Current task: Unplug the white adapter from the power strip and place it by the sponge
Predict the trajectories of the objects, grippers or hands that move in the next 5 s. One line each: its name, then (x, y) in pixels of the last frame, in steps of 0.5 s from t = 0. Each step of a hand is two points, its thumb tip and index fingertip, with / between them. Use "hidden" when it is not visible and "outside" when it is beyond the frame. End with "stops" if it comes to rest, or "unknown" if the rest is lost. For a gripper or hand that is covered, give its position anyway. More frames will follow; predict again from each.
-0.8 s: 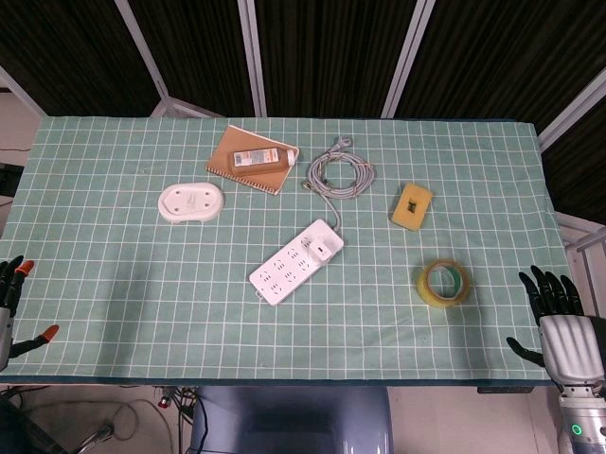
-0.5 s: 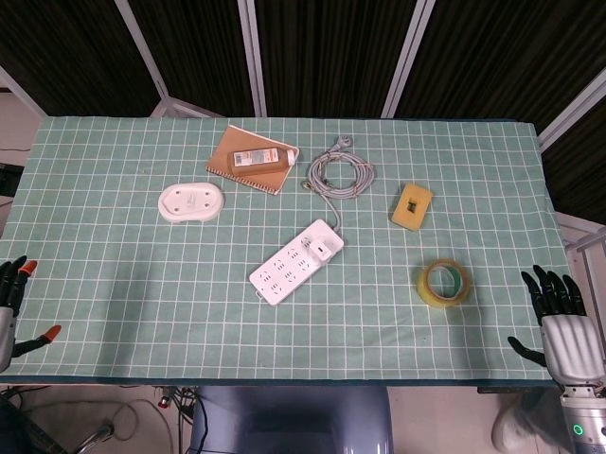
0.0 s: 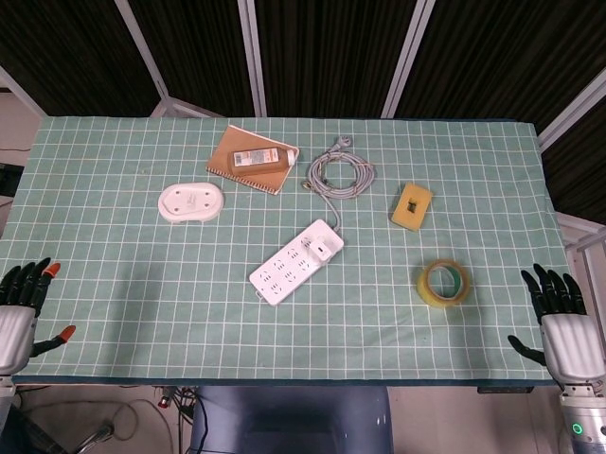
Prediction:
left robot hand: (74, 327)/(59, 265) (148, 300)/(160, 257) (224, 303)/(249, 270) (259, 308)/(283, 279) (266, 313)/(291, 286) (270, 316)/(293, 290) stops
right robot hand: (508, 337)/(523, 271) (490, 323)/(499, 256) (447, 302)/(439, 235) (388, 282)/(360, 220) (350, 269)/(320, 219) (331, 261)/(305, 221) (326, 258)/(301, 225) (324, 256)/(308, 238) (320, 256)/(303, 243) stops

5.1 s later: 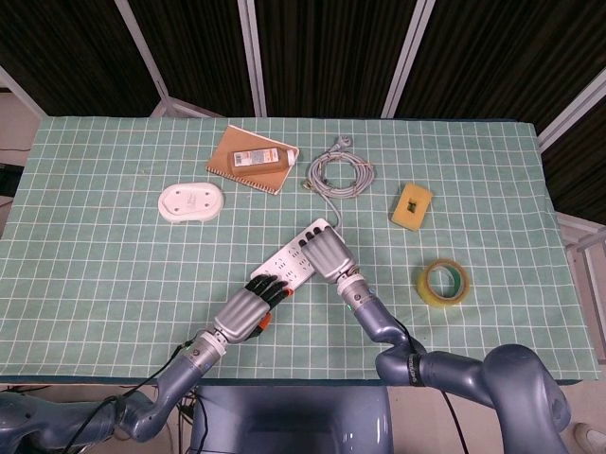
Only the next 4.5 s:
white adapter: hidden hidden hidden hidden hidden hidden hidden hidden (374, 237) (381, 215)
left robot hand: (269, 316)/(292, 291) (269, 316)/(292, 291) (271, 317)/(293, 293) (272, 318)/(294, 295) (273, 319)/(295, 295) (274, 319)/(295, 295) (269, 315)/(291, 290) (252, 281)/(267, 245) (195, 279)/(201, 234) (128, 294)/(118, 241)
right robot hand: (319, 255)/(301, 242) (320, 254)/(302, 241) (324, 254)/(306, 240) (326, 253)/(308, 239) (327, 253)/(309, 238) (330, 248)/(312, 232) (331, 243)/(312, 225) (343, 241)/(324, 220) (373, 248)/(357, 210) (402, 267)/(389, 215)

